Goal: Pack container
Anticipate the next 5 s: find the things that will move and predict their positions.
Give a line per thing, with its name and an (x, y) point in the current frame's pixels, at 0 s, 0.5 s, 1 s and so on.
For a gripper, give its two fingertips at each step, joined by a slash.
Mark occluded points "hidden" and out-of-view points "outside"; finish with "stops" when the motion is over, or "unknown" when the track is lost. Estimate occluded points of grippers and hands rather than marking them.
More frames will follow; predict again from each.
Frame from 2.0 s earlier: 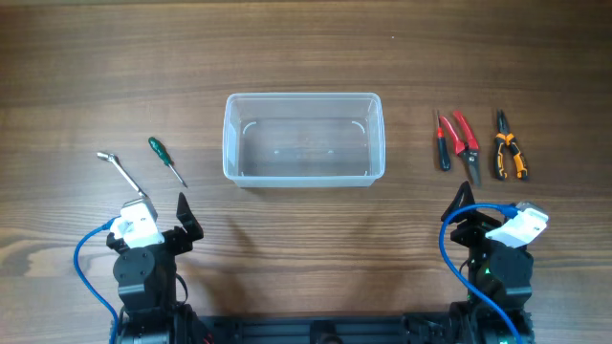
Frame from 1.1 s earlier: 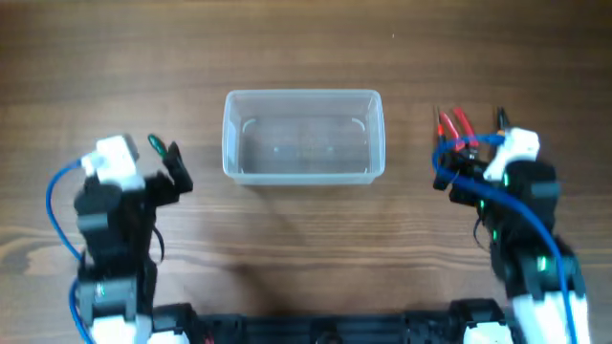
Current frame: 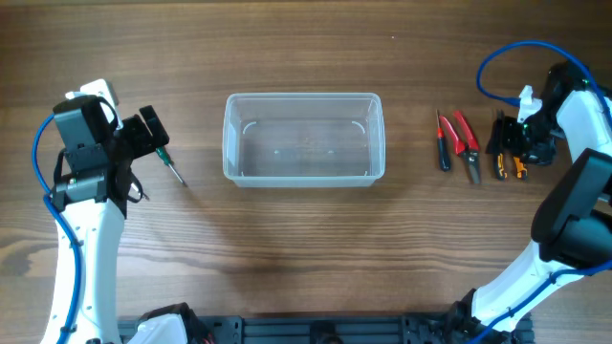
orange and black pliers: (509, 150) (509, 150) (507, 149) (507, 149) (507, 149) (510, 142) (481, 111) (311, 100) (298, 117) (285, 135) (289, 133)
robot's right gripper: (488, 151)/(519, 159) (477, 152)/(506, 157) (471, 148)/(497, 155) (470, 141)/(501, 149) (477, 139)/(504, 151) (492, 151)/(499, 154) (492, 70)/(495, 70) (293, 131)/(294, 128) (291, 143)/(292, 141) (297, 115)/(311, 92) (517, 88)/(555, 94)

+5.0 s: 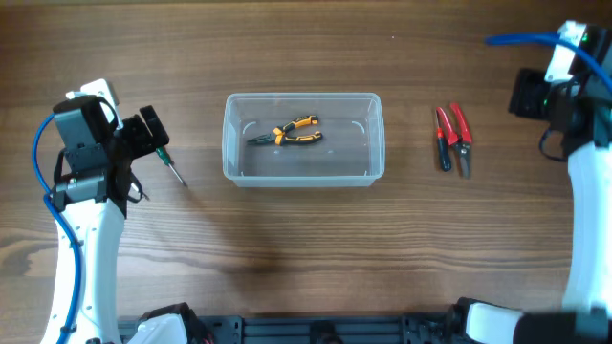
red-handled snips: (458, 137) (458, 137) (459, 136) (460, 136) (465, 116) (439, 97) (337, 140) (295, 158) stops
red and black screwdriver: (442, 146) (442, 146) (442, 146) (442, 146) (442, 146) (442, 146) (442, 146) (442, 146) (442, 146) (442, 146) (413, 136)
robot's right gripper: (517, 88)/(555, 94) (470, 133)/(492, 136) (462, 122)/(482, 122) (456, 121)/(474, 120) (463, 124)/(465, 124) (406, 61)/(408, 60) (296, 128)/(296, 126) (281, 154)/(282, 126) (439, 33)/(479, 27) (430, 138)/(457, 138) (442, 154)/(445, 154)

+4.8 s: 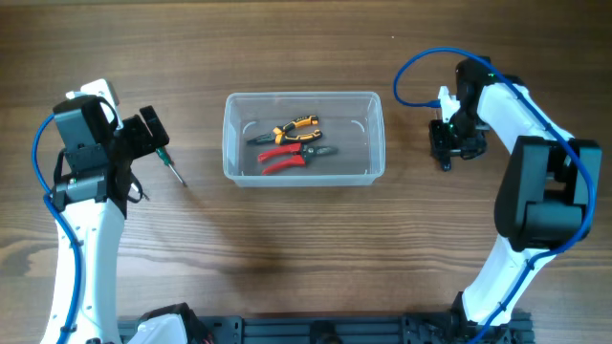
red and black screwdriver: (442, 146) (370, 120) (306, 120) (301, 150) (298, 173) stops
green screwdriver: (164, 158) (164, 158) (164, 158) (164, 158) (164, 158) (164, 158) (164, 158) (164, 158) (164, 158) (162, 155) (209, 122)
robot's left gripper: (104, 133)/(153, 116) (104, 133)/(153, 116) (104, 133)/(153, 116) (104, 133)/(153, 116) (104, 133)/(153, 116) (138, 133)/(179, 115) (160, 190)/(186, 163) (133, 162)/(160, 134) (142, 169)/(170, 146) (153, 160)/(159, 155) (167, 101)/(168, 101)
robot's right gripper: (434, 155)/(448, 154) (440, 115)/(443, 115) (301, 139)/(301, 136) (314, 151)/(314, 148) (304, 165)/(306, 144) (456, 49)/(501, 51) (500, 63)/(546, 84) (500, 64)/(545, 85) stops

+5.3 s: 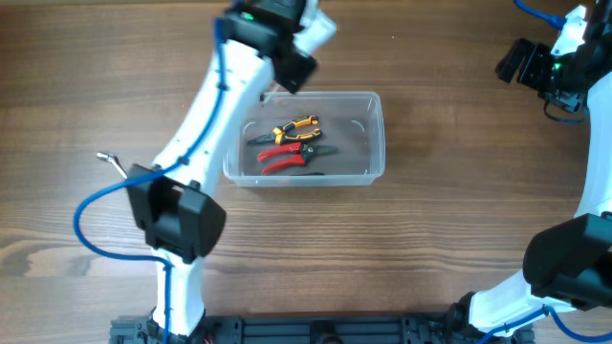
green screwdriver: (285, 75) hidden (341, 122) (341, 122) (341, 122) (341, 122) (341, 122) (341, 122) hidden (339, 122) (340, 124)
silver socket wrench: (121, 173) (121, 173) (121, 173) (121, 173) (121, 172) (121, 170) (132, 147) (161, 65) hidden (321, 132) (321, 133)
robot's left gripper: (292, 67)/(293, 67) (340, 111)/(340, 112) (346, 84)/(352, 127) (138, 119)/(176, 104) (123, 188)/(143, 154) (118, 184)/(142, 159) (129, 171)/(129, 170) (248, 48)/(248, 48) (344, 131)/(344, 142) (148, 35)/(200, 41) (60, 91)/(109, 69)
robot's right gripper: (498, 68)/(543, 89) (498, 68)/(543, 89) (498, 68)/(543, 89) (498, 68)/(543, 90) (498, 68)/(543, 90) (498, 68)/(543, 90) (498, 68)/(543, 90) (498, 69)/(543, 90) (498, 69)/(543, 90) (502, 51)/(542, 71) (379, 109)/(379, 109)

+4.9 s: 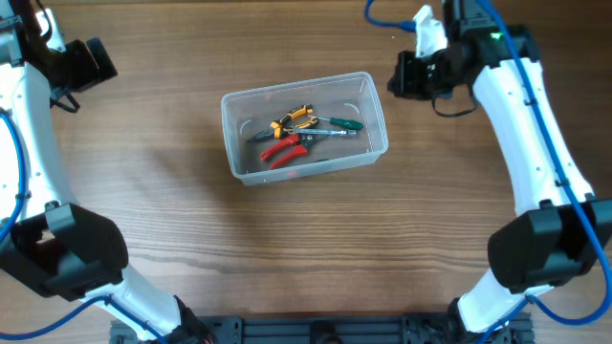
clear plastic container: (305, 128) (307, 134) (315, 139) stops
green screwdriver: (339, 122) (344, 130) (352, 137) stops
silver socket wrench: (321, 132) (321, 138) (332, 143) stops
robot's left gripper: (61, 90)/(110, 69) (61, 91)/(110, 69) (61, 91)/(110, 69) (61, 90)/(110, 69) (62, 90)/(110, 69) (62, 91)/(110, 69) (62, 91)/(110, 68) (87, 67)/(143, 52) (143, 152)/(203, 157) (169, 199)/(219, 201) (172, 207)/(221, 208)
robot's right gripper: (390, 88)/(390, 88) (374, 161)/(375, 161) (395, 74)/(395, 74) (521, 107)/outside (546, 167)/outside (429, 185)/(481, 177) (425, 184)/(475, 177) stops

